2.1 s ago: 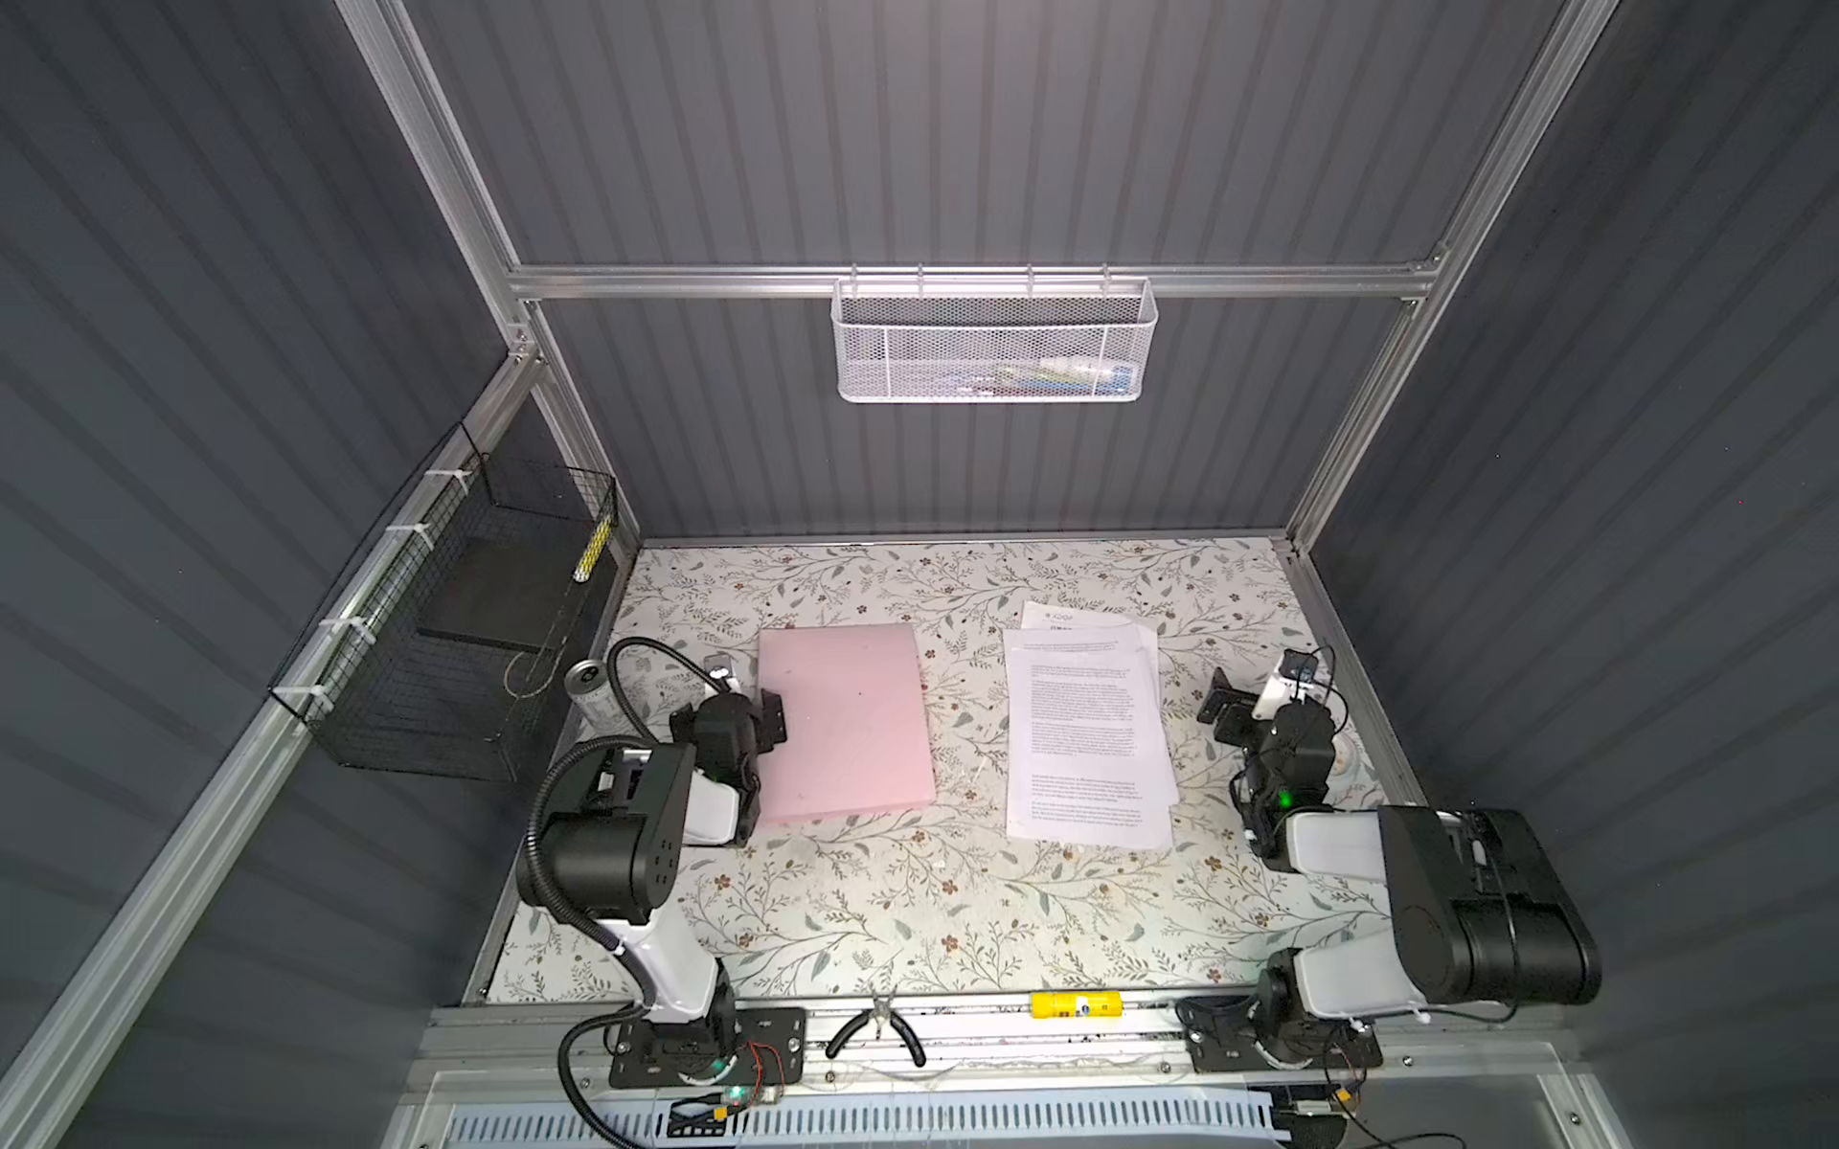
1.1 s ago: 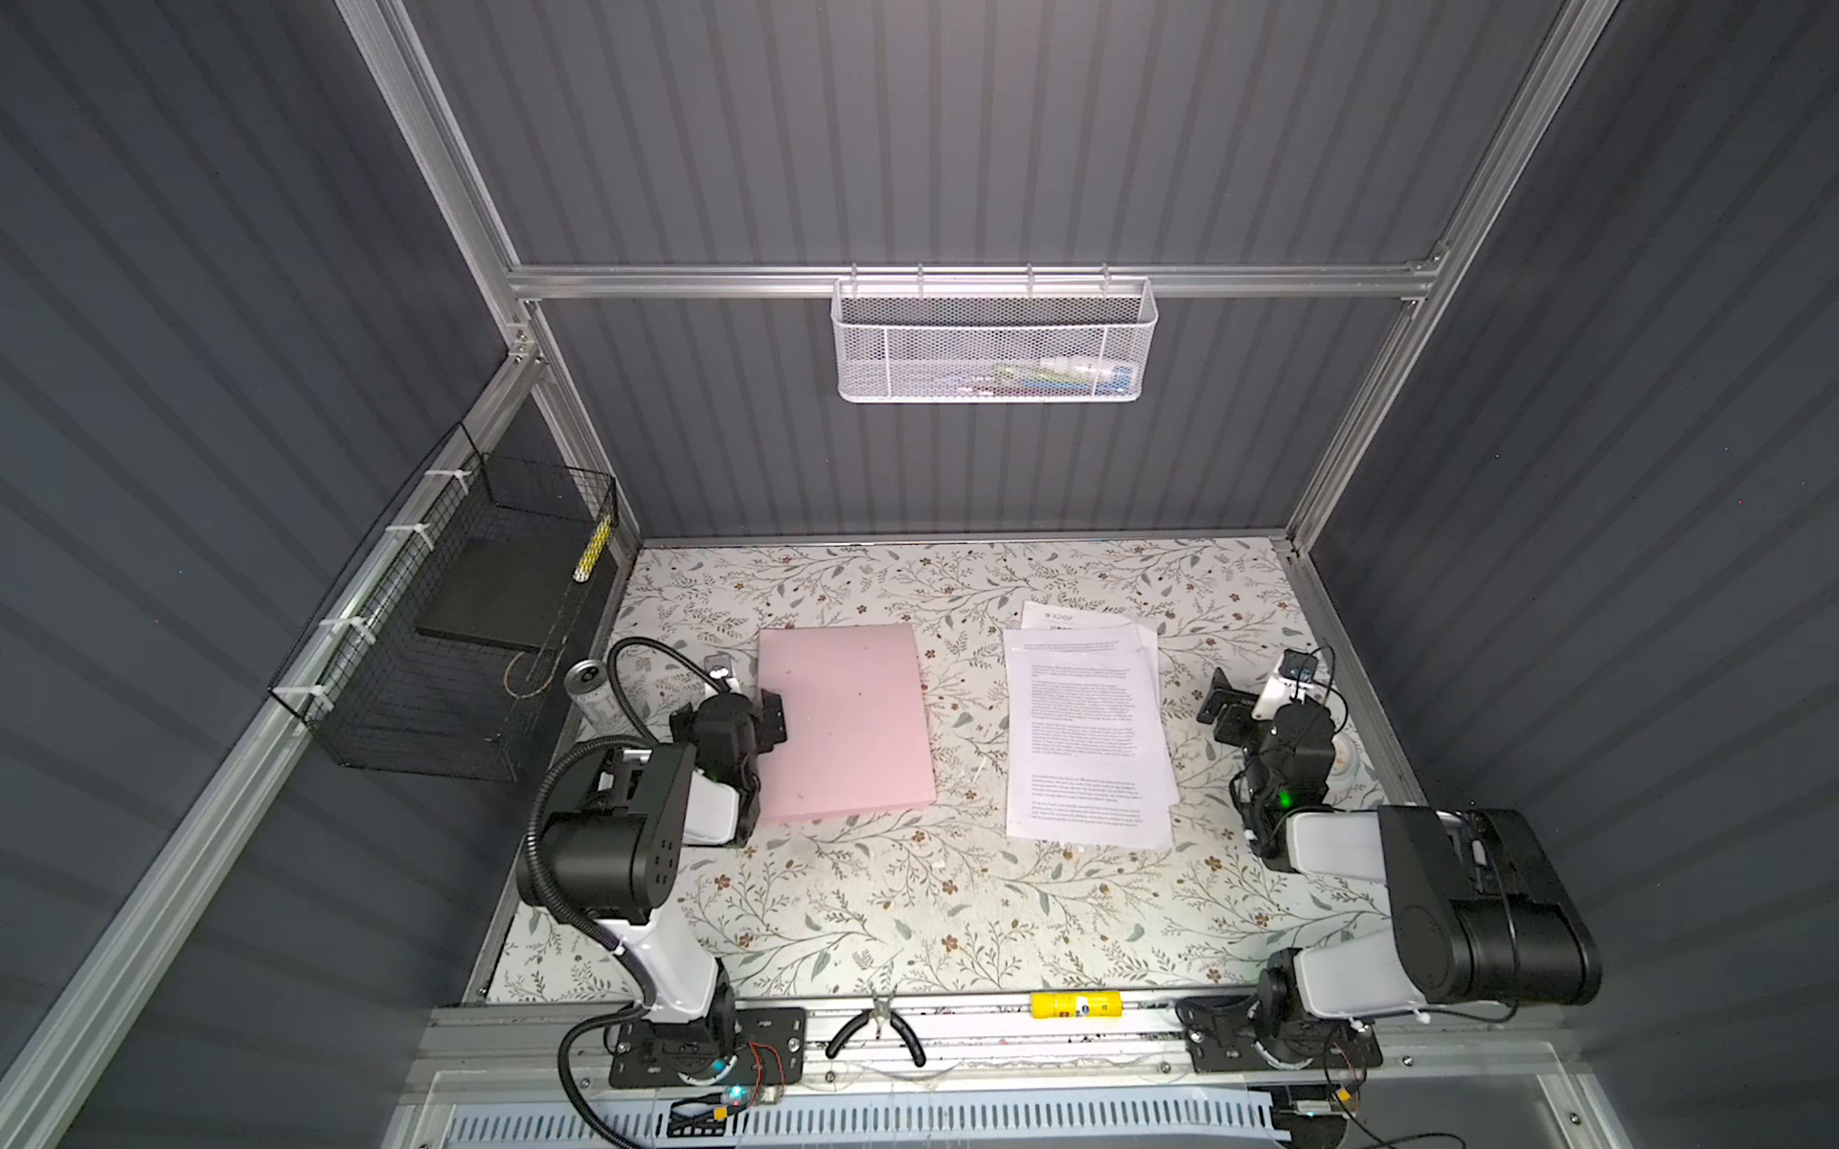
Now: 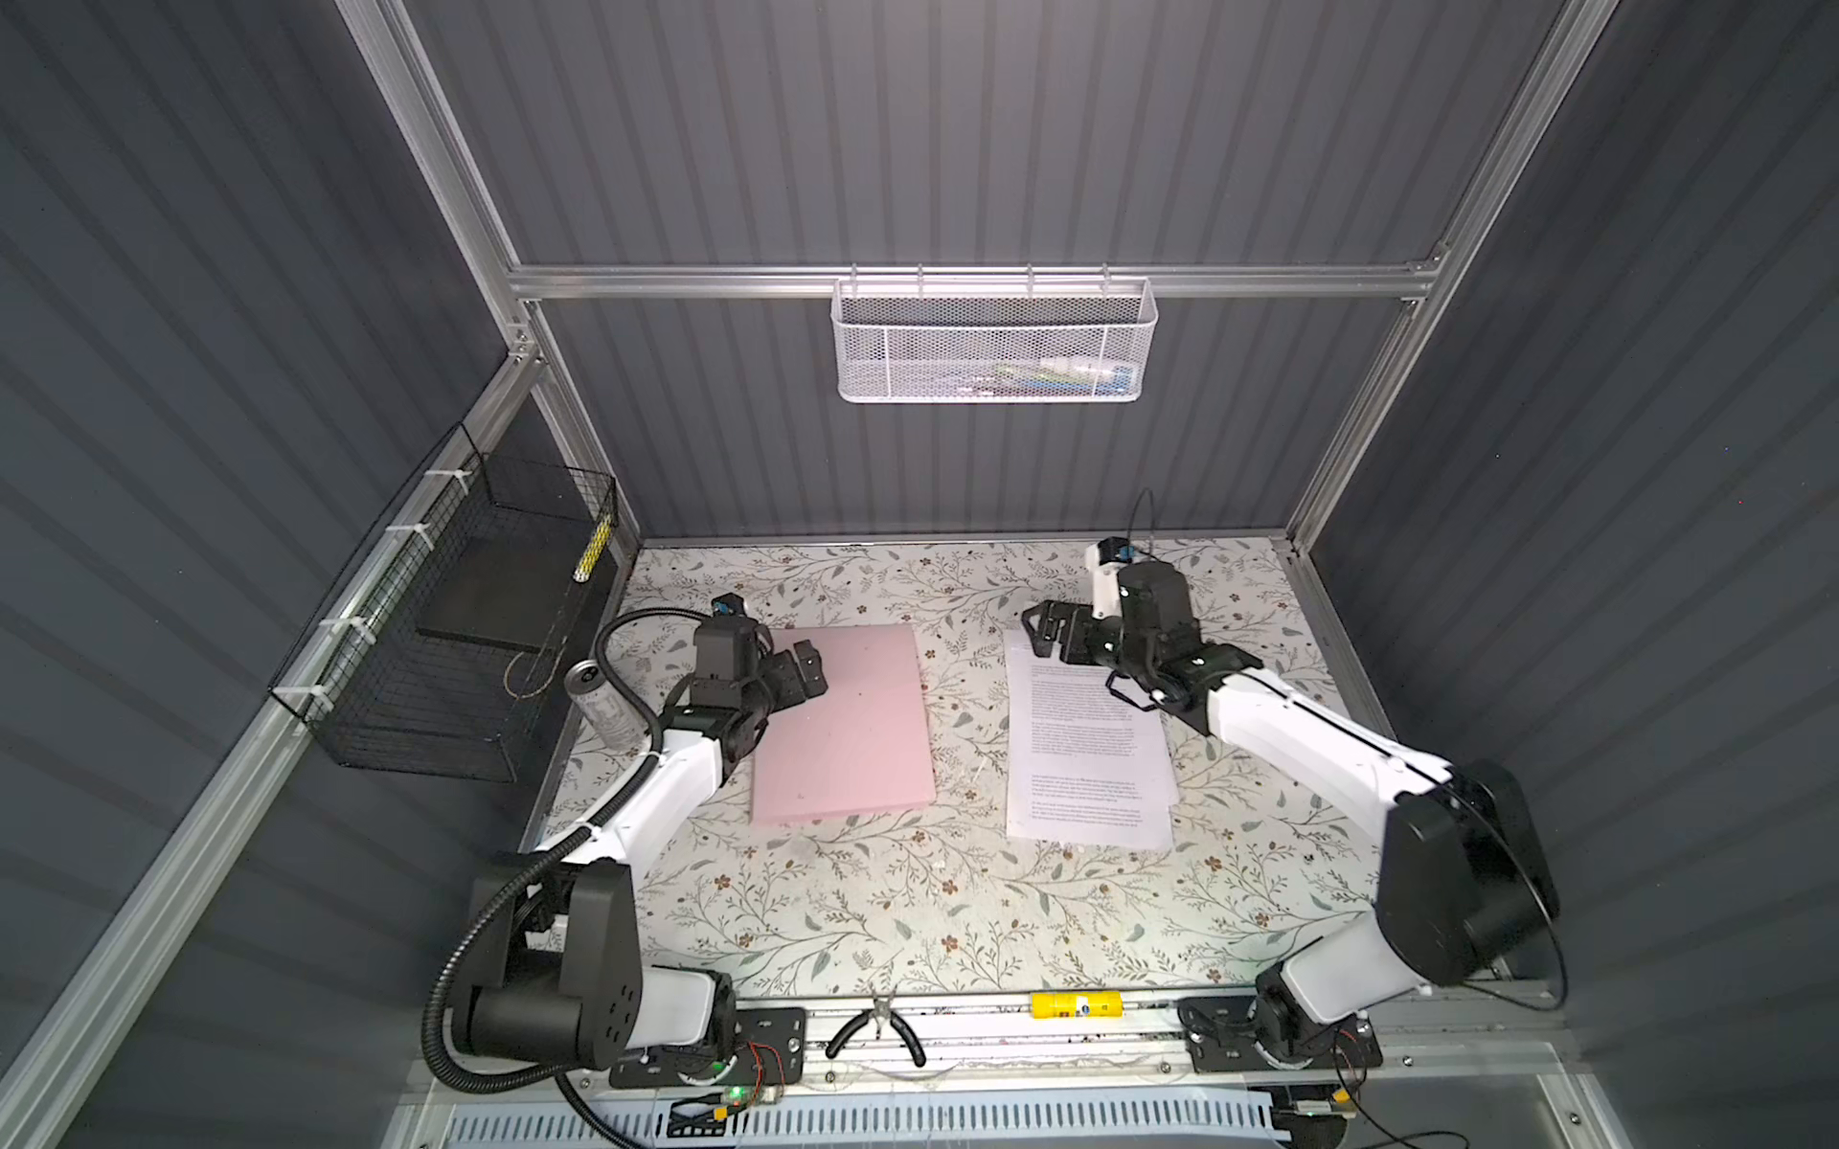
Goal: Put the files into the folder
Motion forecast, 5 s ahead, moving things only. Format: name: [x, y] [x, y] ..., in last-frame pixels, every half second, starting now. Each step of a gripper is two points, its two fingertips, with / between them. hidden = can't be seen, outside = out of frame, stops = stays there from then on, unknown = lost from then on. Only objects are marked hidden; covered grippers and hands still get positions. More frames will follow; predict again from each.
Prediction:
pink folder: [845, 721] [845, 721] [845, 721] [845, 721] [845, 721] [852, 715] [882, 700] [879, 695] stops
robot's left gripper: [755, 678]/[818, 657] [761, 730]/[819, 703] [764, 738]/[820, 708] [741, 743]/[801, 714] [745, 751]/[803, 723] [757, 746]/[813, 719] [801, 727]/[861, 711] [803, 706]/[871, 701] [865, 741]/[939, 772] [882, 741]/[939, 771] [902, 733]/[927, 747]
robot's right gripper: [1024, 617]/[1081, 622] [935, 686]/[971, 699] [917, 706]/[938, 716] [910, 713]/[930, 724] [903, 707]/[922, 719] [899, 703]/[917, 714] [905, 697]/[922, 707] [903, 673]/[920, 682] [899, 666]/[915, 678] stops

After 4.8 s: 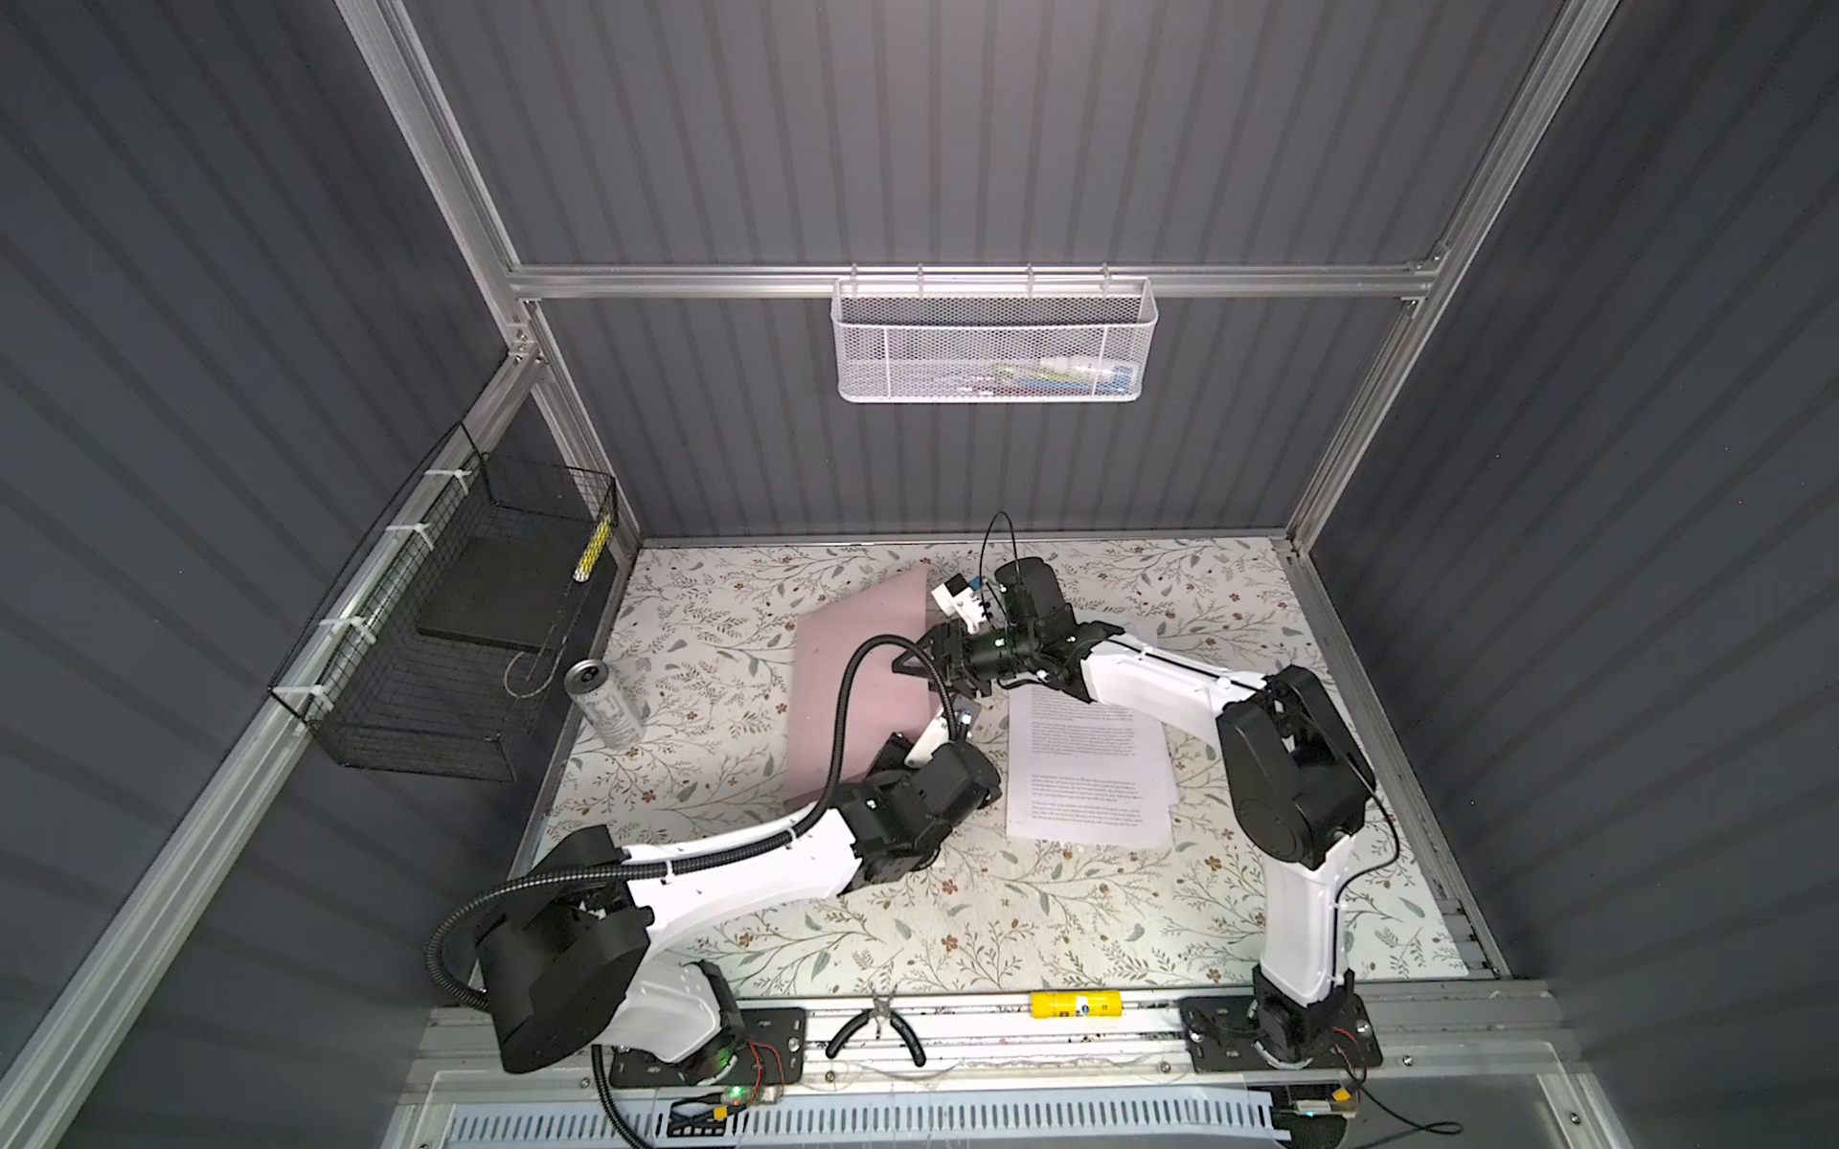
pink folder: [868, 692] [868, 689] [899, 684] [942, 687] [933, 691] [917, 697] [907, 702] [944, 708] [930, 700] [902, 700] [883, 709]
white printed sheet: [1086, 735] [1086, 735] [1086, 735] [1109, 735] [1127, 733] stops
robot's left gripper: [898, 738]/[932, 756] [910, 732]/[912, 733] [921, 717]/[923, 718] [936, 699]/[937, 699] [897, 706]/[898, 706] [816, 741]/[840, 734] [742, 783]/[772, 766] [736, 776]/[769, 757] [755, 731]/[791, 715] [739, 697]/[779, 683] [777, 667]/[820, 657]
robot's right gripper: [892, 668]/[907, 681] [894, 671]/[909, 684] [905, 659]/[922, 675] [992, 595]/[1007, 614] [955, 660]/[973, 673] [948, 693]/[968, 704] [953, 699]/[973, 708] [955, 689]/[976, 697] [895, 613]/[915, 618] [818, 653]/[838, 656] [788, 701]/[808, 704]

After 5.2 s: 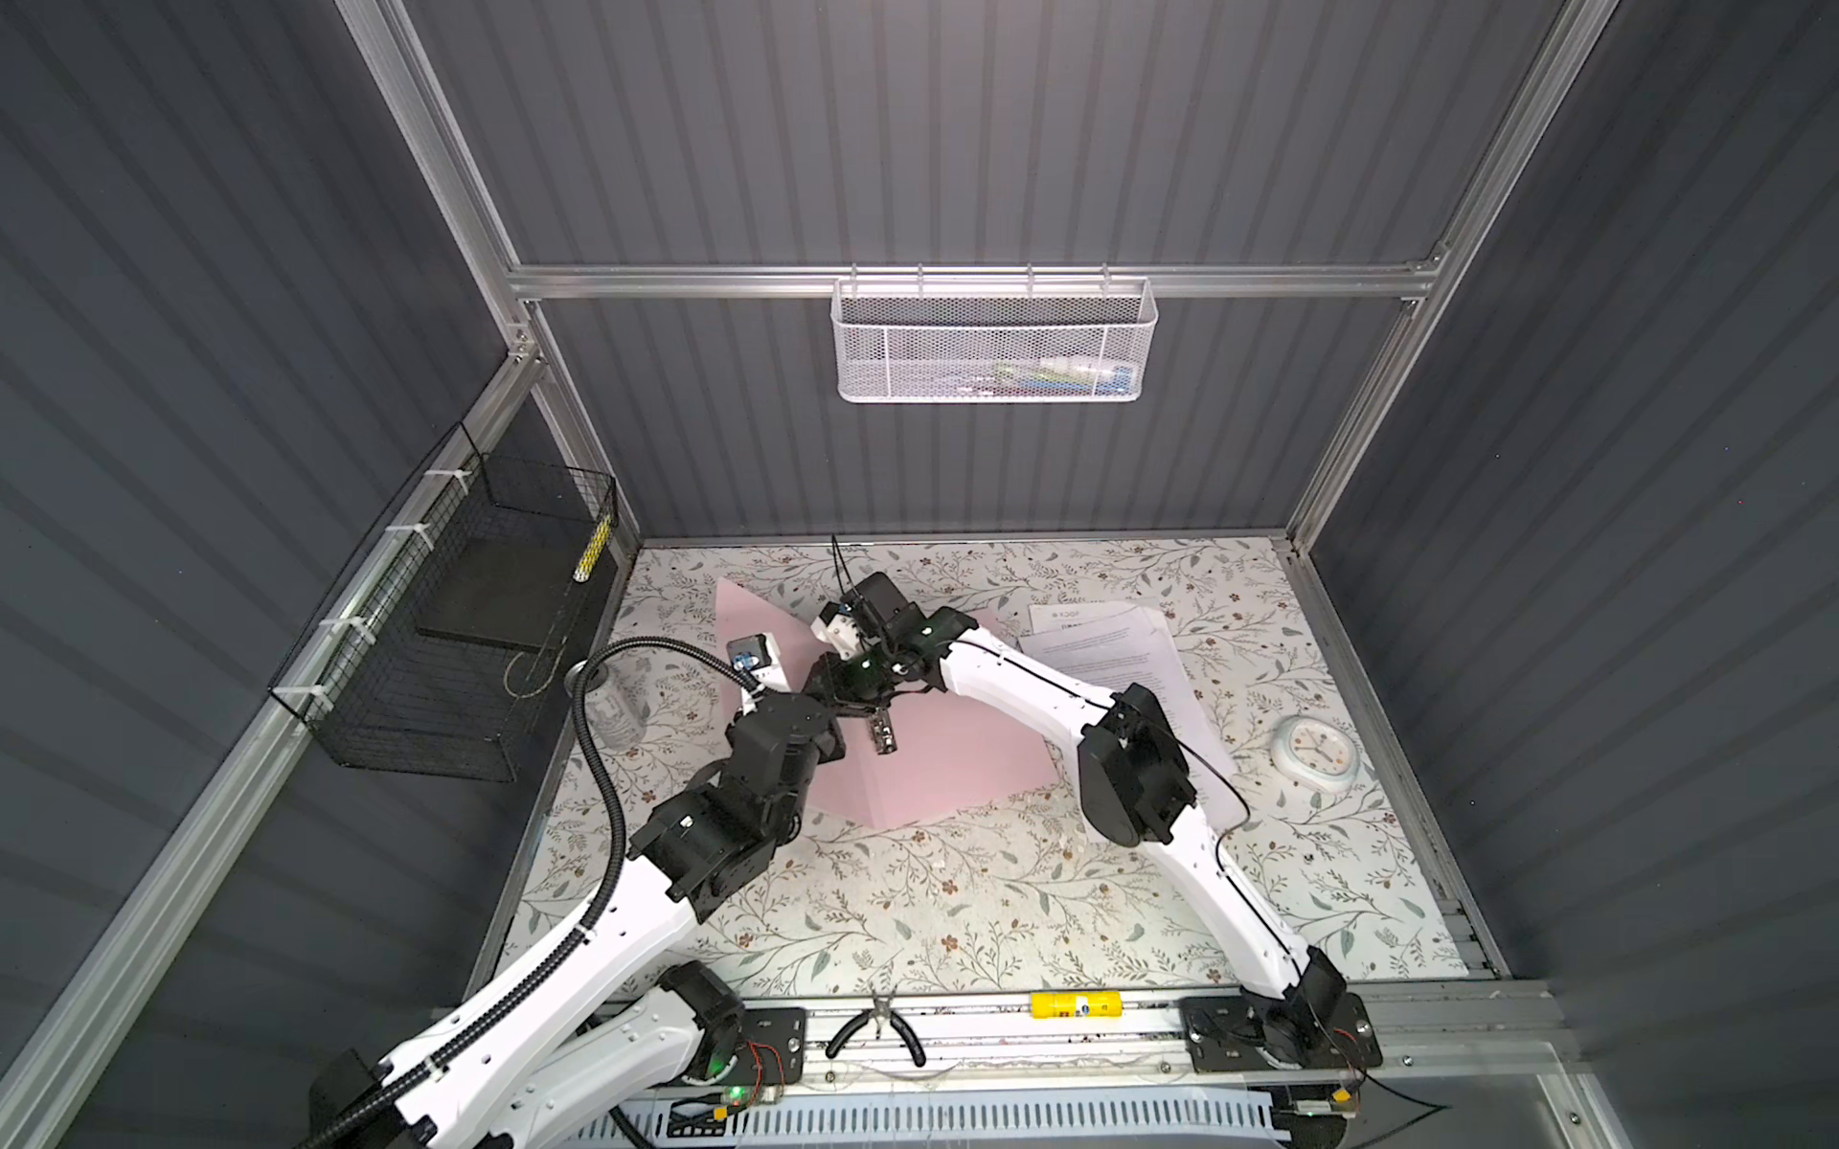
robot's left gripper: [780, 692]/[819, 682] [779, 713]/[813, 701] [774, 709]/[805, 699] [771, 715]/[798, 706] [800, 700]/[829, 691] [854, 693]/[881, 688] [885, 688]/[911, 685] [896, 659]/[928, 657] [941, 670]/[972, 671] [953, 675]/[982, 676] [959, 683]/[986, 683]
robot's right gripper: [794, 710]/[814, 713] [865, 697]/[883, 704] [942, 719]/[958, 730] [972, 744]/[984, 755] [977, 750]/[989, 761] [987, 710]/[999, 722] [1040, 665]/[1057, 679] [1193, 665]/[1217, 683] [1216, 728]/[1237, 744] [1215, 782]/[1240, 807] [1190, 769]/[1208, 792]

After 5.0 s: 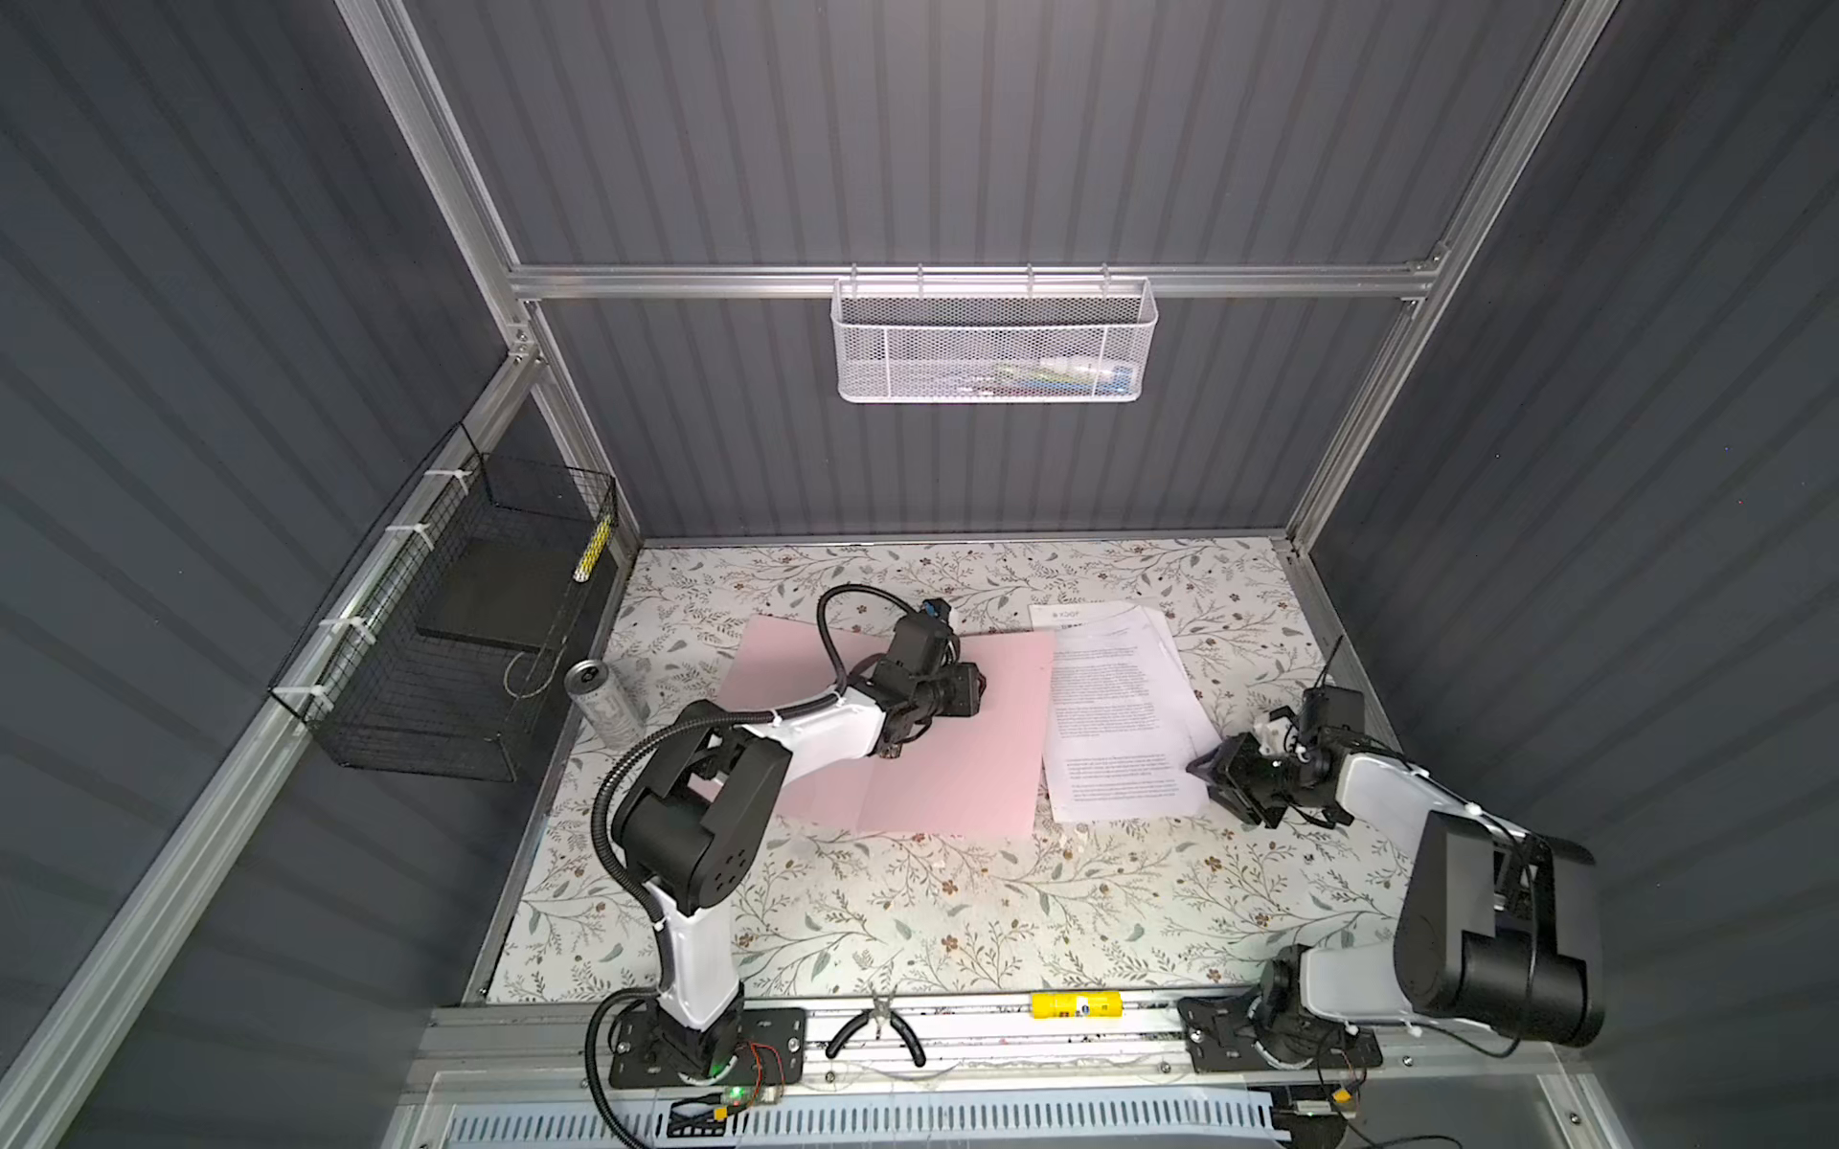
white printed sheet: [1115, 721] [1100, 712] [1090, 702] [1080, 692] [1077, 692] [1078, 689] [1092, 672] [1126, 590] [1050, 587] [928, 624] [894, 645]
robot's left gripper: [959, 683]/[986, 683] [965, 693]/[992, 693] [975, 701]/[995, 701] [978, 702]/[994, 702] [979, 701]/[994, 701] [975, 700]/[990, 699] [964, 691]/[989, 691] [922, 644]/[958, 643] [854, 690]/[893, 688] [793, 682]/[833, 673] [800, 686]/[838, 678]
robot's right gripper: [1190, 769]/[1208, 792] [1171, 761]/[1183, 781] [1145, 735]/[1156, 753] [1133, 708]/[1142, 722] [1112, 689]/[1118, 698] [1114, 681]/[1115, 683] [1127, 656]/[1128, 657] [1147, 553]/[1148, 553] [1040, 551]/[1041, 551] [933, 595]/[934, 595] [919, 646]/[920, 646]

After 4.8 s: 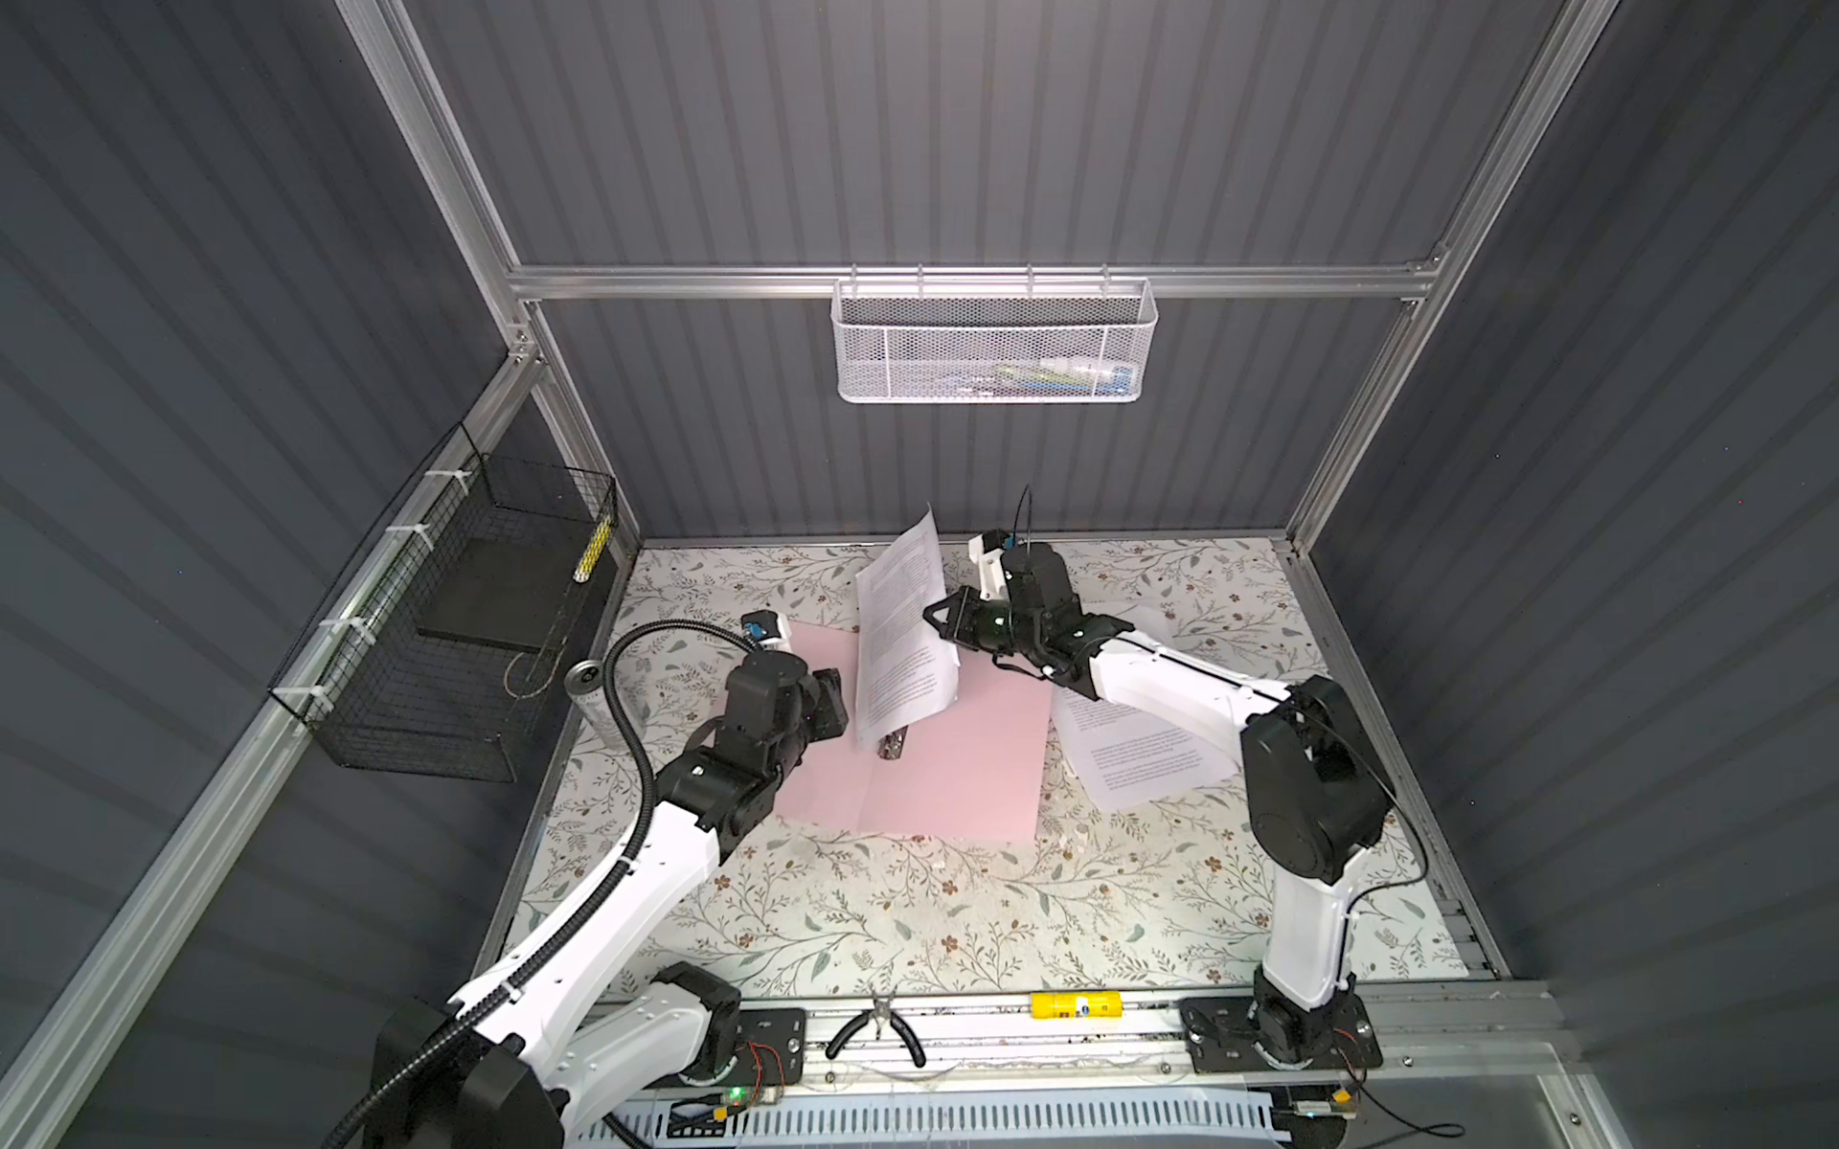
pink folder: [871, 732] [871, 732] [871, 732] [871, 732] [871, 732] [871, 732] [885, 713] [916, 721] [939, 733] stops
white printed sheet: [902, 635] [882, 661] [856, 687] [852, 701] [853, 704] [853, 704] [868, 692] [889, 703] [902, 714] stops
robot's left gripper: [797, 683]/[837, 674] [804, 692]/[840, 682] [803, 703]/[839, 694] [800, 704]/[836, 694] [811, 702]/[845, 694] [812, 702]/[846, 693] [811, 702]/[846, 694] [810, 707]/[846, 700] [813, 709]/[849, 702] [795, 730]/[827, 720] [787, 721]/[820, 710]
robot's right gripper: [924, 614]/[925, 614] [908, 648]/[909, 649] [895, 683]/[896, 684] [909, 678]/[944, 687] [1041, 708]/[1065, 718] [1025, 760]/[1039, 768] [1038, 730]/[1039, 730] [1078, 730]/[1078, 730] [1126, 659]/[1160, 669] [1014, 627]/[1033, 633] [949, 638]/[970, 645]

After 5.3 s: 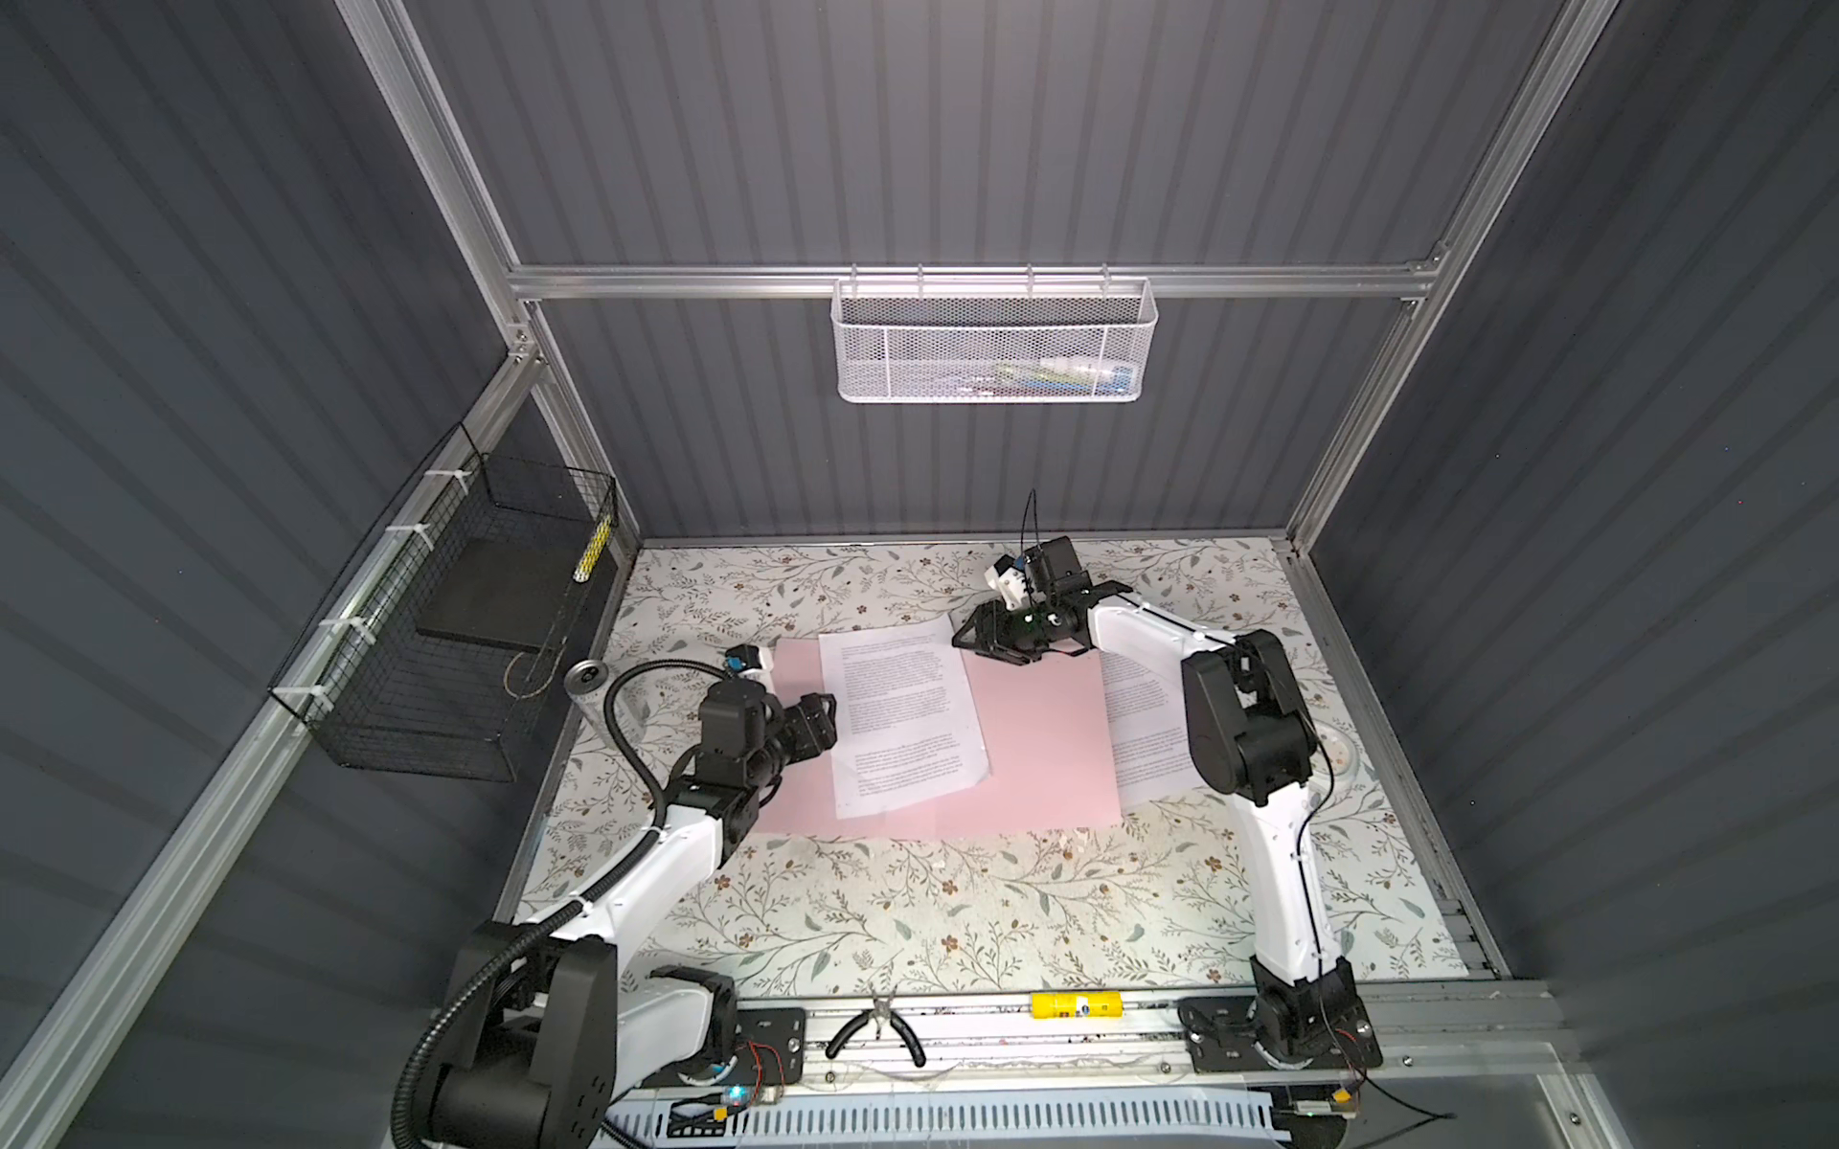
white printed sheet: [902, 715] [902, 715] [902, 712] [893, 710] [885, 708] [875, 710] [864, 718] [856, 723] stops
robot's right gripper: [952, 642]/[974, 651] [949, 655]/[970, 664] [934, 652]/[949, 660] [932, 656]/[932, 657] [933, 666]/[934, 666] [927, 659]/[928, 660] [917, 669]/[918, 670] [920, 674]/[921, 674] [905, 680]/[906, 681] stops

